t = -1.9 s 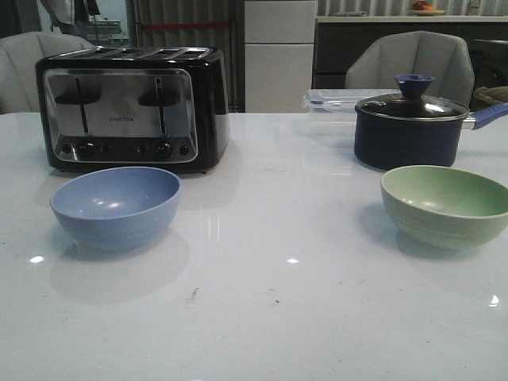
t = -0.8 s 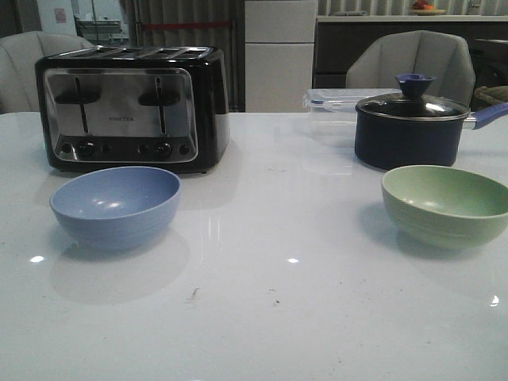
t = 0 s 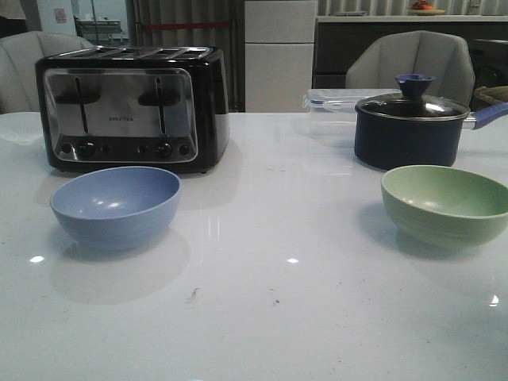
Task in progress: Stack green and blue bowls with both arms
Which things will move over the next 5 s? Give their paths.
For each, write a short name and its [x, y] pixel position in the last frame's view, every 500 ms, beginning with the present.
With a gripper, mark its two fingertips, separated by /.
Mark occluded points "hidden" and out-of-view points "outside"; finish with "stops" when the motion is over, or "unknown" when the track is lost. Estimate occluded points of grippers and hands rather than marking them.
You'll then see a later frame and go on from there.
green bowl: [446, 206] [446, 206] [446, 206] [446, 206] [440, 202] [339, 228] [278, 244] stops
robot's left gripper: outside outside outside outside outside outside outside outside outside outside/[28, 171] [52, 208]/[84, 210]
robot's right gripper: outside outside outside [487, 200]/outside [488, 203]/[506, 205] [328, 185]/[342, 184] [312, 226]/[328, 223] [297, 148]/[329, 142] [398, 119]/[432, 107] [459, 129]/[491, 113] [459, 129]/[491, 114]

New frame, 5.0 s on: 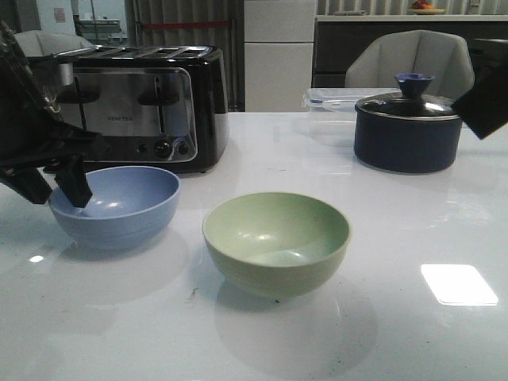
blue bowl: [116, 207] [115, 188] [210, 118] [258, 185] [276, 217] stops
robot's left gripper: [52, 208]/[84, 210] [71, 189]/[81, 189] [158, 110]/[169, 110] [221, 167]/[231, 168] [217, 201]/[249, 207] [149, 91]/[185, 97] outside outside outside outside outside
robot's right gripper: [459, 129]/[491, 114] [459, 129]/[491, 114] [459, 129]/[491, 114] [459, 129]/[491, 114] [459, 129]/[491, 114] [460, 130]/[491, 114] [475, 112]/[506, 98] outside outside stops

